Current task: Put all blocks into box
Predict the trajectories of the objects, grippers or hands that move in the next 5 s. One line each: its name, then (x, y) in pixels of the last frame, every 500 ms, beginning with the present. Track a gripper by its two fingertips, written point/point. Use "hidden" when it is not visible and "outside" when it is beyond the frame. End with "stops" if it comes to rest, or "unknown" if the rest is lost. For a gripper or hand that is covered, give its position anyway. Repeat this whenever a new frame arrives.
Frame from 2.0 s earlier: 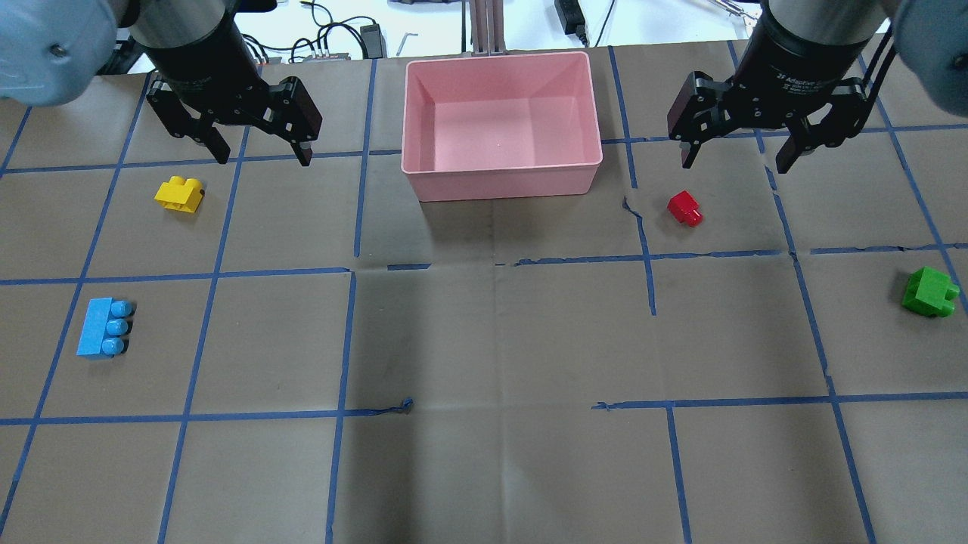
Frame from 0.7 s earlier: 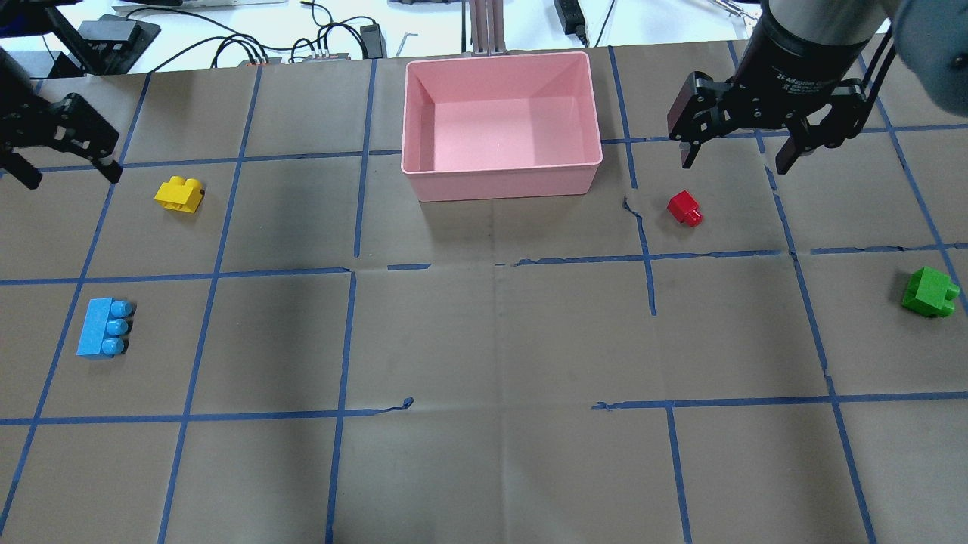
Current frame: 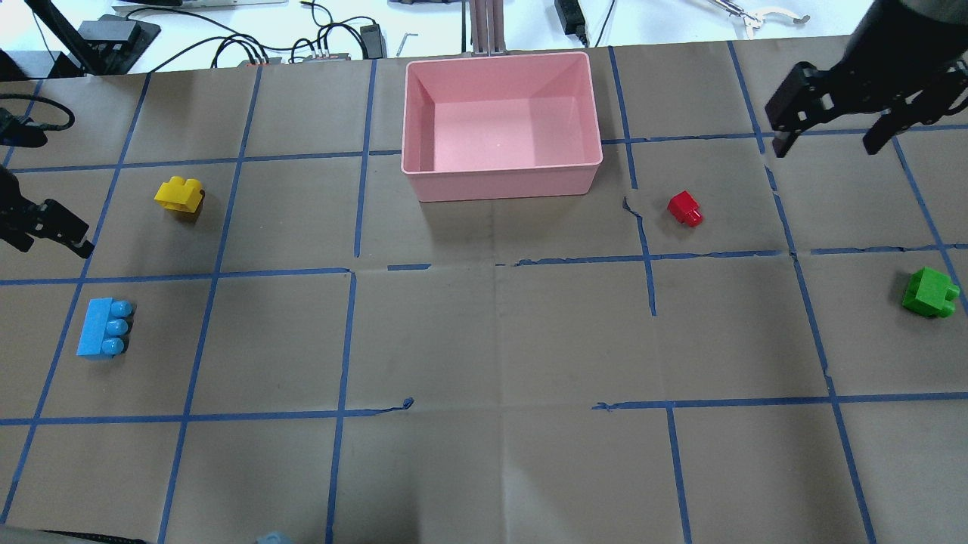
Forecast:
blue block: (104, 328) (104, 328) (104, 328) (96, 316) (87, 304) (122, 238) (224, 157) (367, 120) (434, 111) (450, 125) (460, 142)
green block: (929, 292) (929, 292) (929, 292) (929, 292) (929, 292) (929, 292) (929, 292) (929, 292) (927, 292) (936, 284) (948, 251)
robot's left gripper: (32, 247)/(88, 252) (62, 294)/(112, 294) (83, 312)/(130, 311) (92, 322)/(130, 322) (85, 309)/(116, 309) (113, 228)/(146, 232) (228, 139)/(259, 152) (373, 94)/(402, 111) (437, 85)/(465, 101) (432, 92)/(472, 114) (377, 73)/(426, 94)
robot's right gripper: (776, 153)/(860, 150) (901, 166)/outside outside outside (962, 280)/outside (932, 295)/(954, 254) (919, 302)/(936, 262) (920, 310)/(935, 269) (927, 317)/(941, 277) (931, 310)/(942, 280) (961, 276)/outside

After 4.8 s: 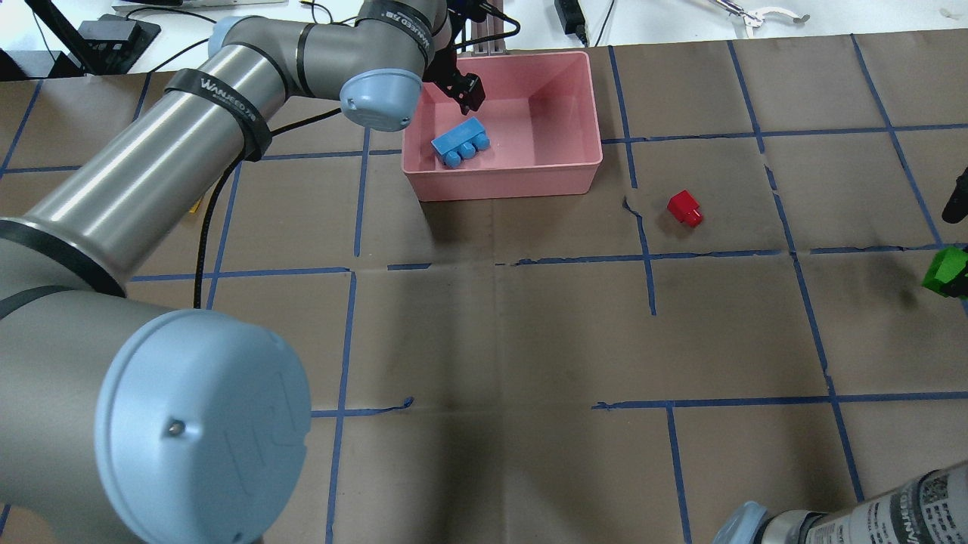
green block: (950, 272) (946, 222) (868, 174) (733, 134) (593, 117) (536, 131) (522, 148) stops
robot's left gripper: (415, 84)/(462, 107) (309, 79)/(361, 93) (195, 146)/(247, 152) (140, 166)/(185, 184) (147, 151)/(172, 188) (163, 162)/(174, 202) (162, 171)/(169, 211) (170, 181)/(177, 219) (170, 177)/(177, 215) (173, 174)/(179, 213) (180, 178)/(186, 210)
robot's right gripper: (947, 294)/(962, 264) (954, 244)/outside (861, 180)/(902, 160) (693, 141)/(738, 128) (551, 122)/(592, 115) (517, 135)/(553, 130) (516, 102)/(568, 95) (590, 85)/(645, 77) (680, 137)/(729, 124) (677, 190)/(724, 175) (667, 213)/(709, 200)

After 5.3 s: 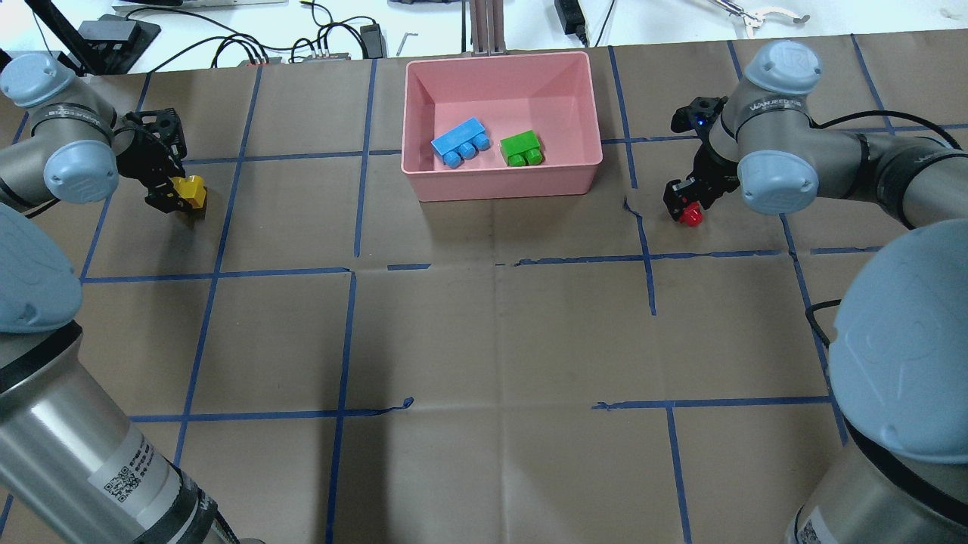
yellow block: (188, 192) (197, 167) (298, 123) (400, 114) (443, 144) (440, 168) stops
red block: (688, 212) (701, 191) (723, 126) (732, 102) (729, 102) (715, 98) (602, 91) (543, 107) (527, 129) (520, 147) hidden
robot's left gripper: (180, 180)/(186, 207) (191, 156)/(198, 184) (291, 105)/(296, 139) (402, 93)/(401, 128) (429, 92)/(428, 140) (376, 94)/(377, 144) (296, 108)/(309, 158) (232, 126)/(272, 163) (209, 139)/(269, 161) (215, 140)/(288, 143) (230, 148)/(310, 145)
robot's right gripper: (673, 217)/(702, 208) (685, 195)/(703, 189) (707, 122)/(727, 116) (713, 105)/(734, 100) (713, 106)/(733, 100) (691, 101)/(712, 96) (585, 91)/(606, 88) (530, 121)/(549, 118) (517, 113)/(563, 107) (543, 96)/(599, 88) (626, 111)/(688, 102)

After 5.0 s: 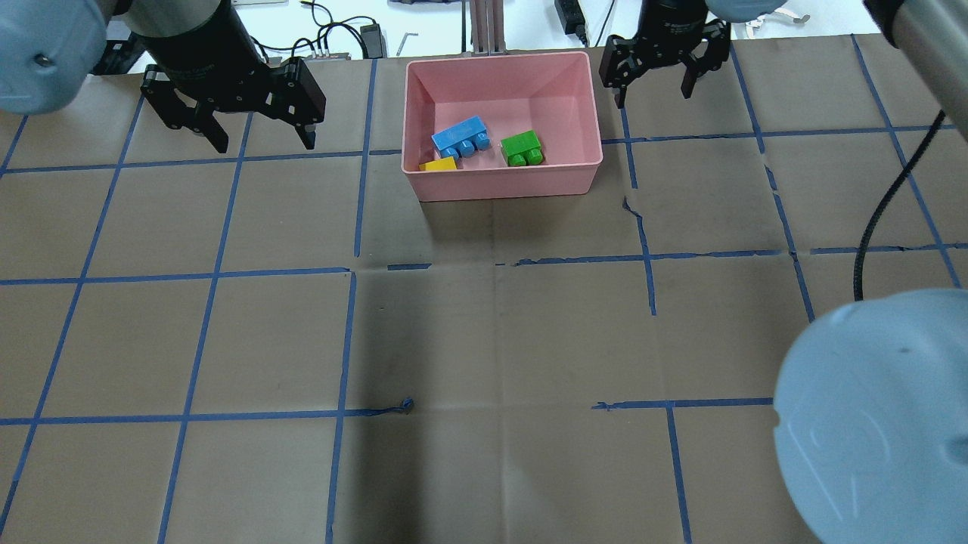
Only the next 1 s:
robot's right gripper: (619, 107)/(680, 99) (667, 146)/(736, 139) (667, 154)/(742, 153)

